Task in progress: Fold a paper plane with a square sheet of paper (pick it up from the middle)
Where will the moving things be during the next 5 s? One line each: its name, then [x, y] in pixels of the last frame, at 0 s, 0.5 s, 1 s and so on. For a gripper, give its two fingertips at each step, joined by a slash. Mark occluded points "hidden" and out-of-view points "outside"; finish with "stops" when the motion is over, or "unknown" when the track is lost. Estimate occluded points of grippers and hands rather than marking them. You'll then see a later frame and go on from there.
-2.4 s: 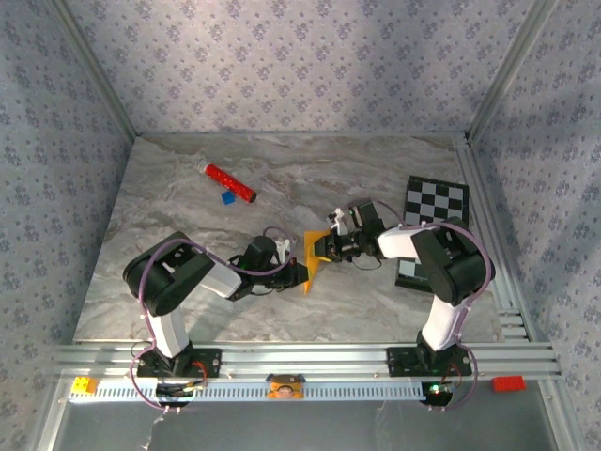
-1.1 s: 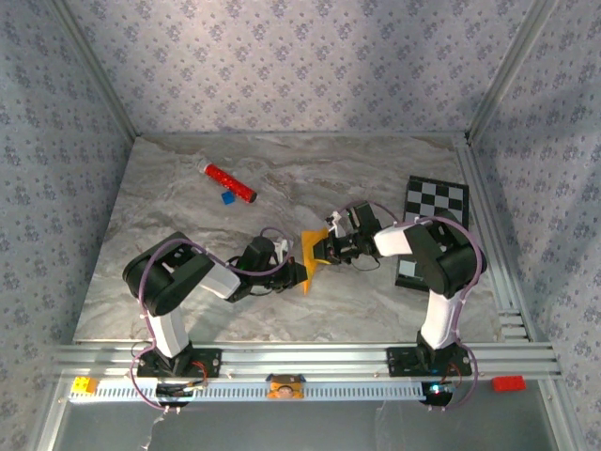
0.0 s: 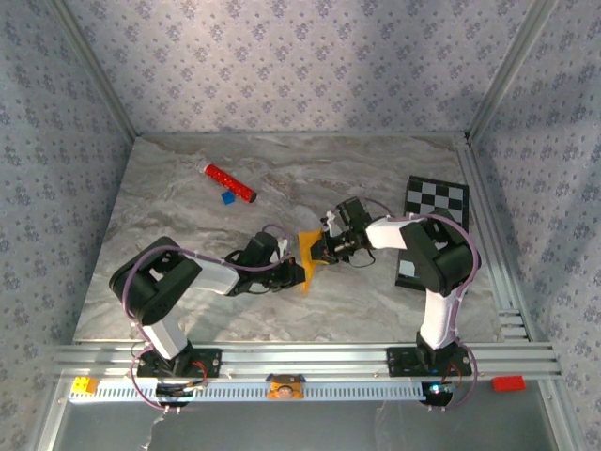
robot's left gripper: [307, 279]/[307, 279] [308, 280]/[308, 280] [308, 283]/[309, 282] [308, 286]/[309, 285] [307, 288]/[308, 288] [307, 291]/[307, 291] [307, 294]/[307, 294] [307, 295]/[307, 295] [302, 302]/[306, 301] [308, 275]/[308, 275] [319, 271]/[319, 271]

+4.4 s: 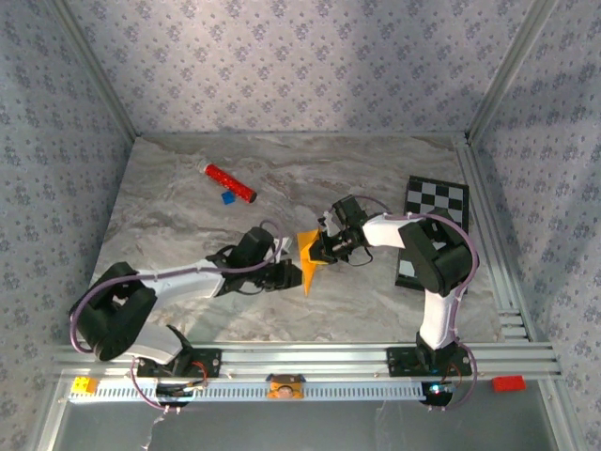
robot's left gripper: [303, 282]/[304, 281] [318, 271]/[318, 271] [318, 277]/[318, 277] [314, 282]/[314, 282] [308, 291]/[308, 291] [302, 300]/[302, 300] [303, 277]/[303, 277] [312, 270]/[312, 270] [308, 275]/[308, 275] [308, 280]/[308, 280] [308, 281]/[308, 281]

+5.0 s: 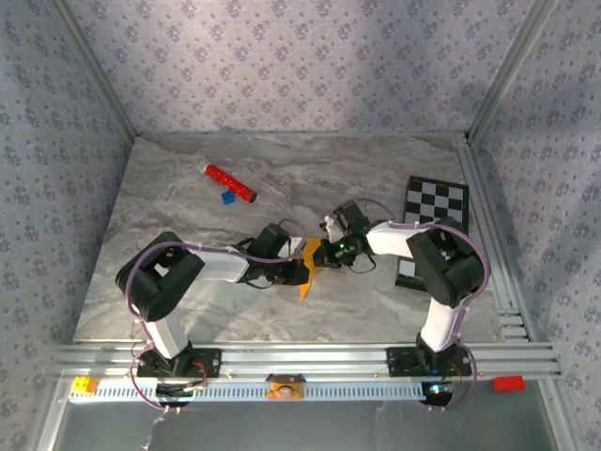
robot's left gripper: [308, 280]/[308, 280] [308, 281]/[308, 281] [308, 281]/[308, 281] [308, 280]/[308, 280] [308, 280]/[308, 280] [303, 279]/[303, 279] [325, 265]/[326, 265] [318, 278]/[319, 278] [309, 289]/[310, 289] [302, 294]/[302, 294] [314, 269]/[314, 269]
robot's right gripper: [314, 265]/[314, 265] [320, 256]/[320, 256] [328, 240]/[329, 240] [336, 226]/[337, 227] [321, 247]/[322, 247] stops

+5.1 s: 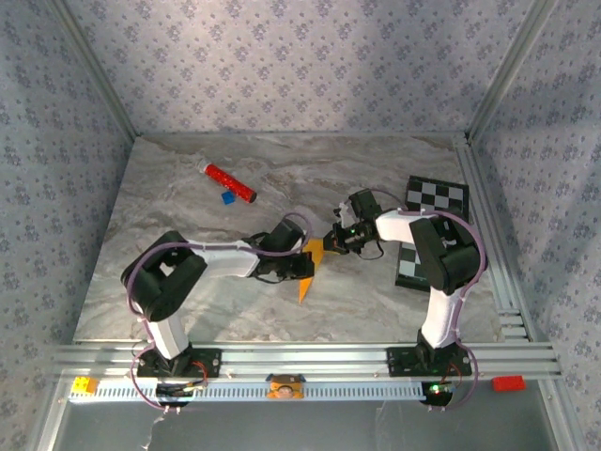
orange folded paper: [312, 262] [314, 264] [315, 264] [314, 264] [314, 263] [314, 263] [314, 263] [314, 263] [315, 263] [316, 262] [300, 260]
robot's left gripper: [312, 273]/[312, 273] [315, 276]/[315, 276] [315, 275]/[315, 275] [313, 275]/[313, 275] [308, 262]/[311, 261] [293, 265]/[299, 263] [295, 276]/[300, 274] [299, 278]/[304, 277] [303, 277]/[308, 276] [313, 275]/[316, 274] [305, 269]/[305, 269]
robot's right gripper: [323, 249]/[323, 249] [320, 242]/[321, 242] [330, 234]/[331, 234] [333, 229]/[337, 230] [337, 248]/[342, 250] [331, 254]/[335, 256] [326, 260]/[331, 262] [323, 264]/[327, 265] [321, 268]/[324, 269] [320, 271]/[323, 272] [325, 264]/[329, 265]

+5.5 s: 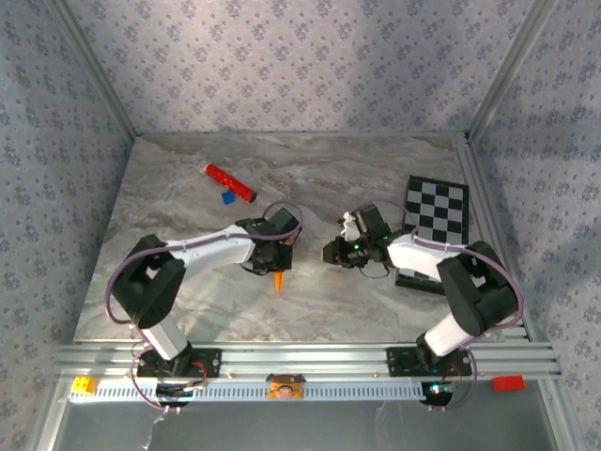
robot's left gripper: [280, 266]/[280, 266] [276, 270]/[278, 270] [276, 270]/[280, 270] [276, 271]/[280, 271] [277, 273]/[280, 273] [277, 273]/[282, 274] [277, 272]/[286, 272] [279, 269]/[288, 269] [279, 266]/[289, 266] [272, 255]/[287, 254] [179, 233]/[212, 223]
robot's right gripper: [322, 258]/[326, 260] [320, 259]/[324, 260] [321, 260]/[325, 261] [321, 259]/[325, 261] [320, 259]/[325, 261] [321, 260]/[325, 261] [322, 258]/[326, 260] [324, 254]/[328, 255] [325, 253]/[330, 254] [337, 244]/[343, 245] [404, 210]/[439, 216]

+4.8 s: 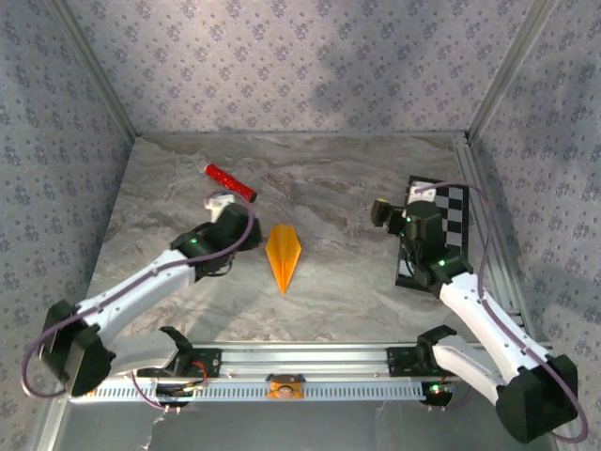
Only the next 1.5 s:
robot's left gripper: [222, 233]/[252, 227] [151, 238]/[185, 227] [161, 225]/[193, 219] [167, 222]/[199, 218]
robot's right gripper: [380, 202]/[415, 207] [403, 219]/[436, 221] [399, 216]/[430, 217] [398, 215]/[430, 216]

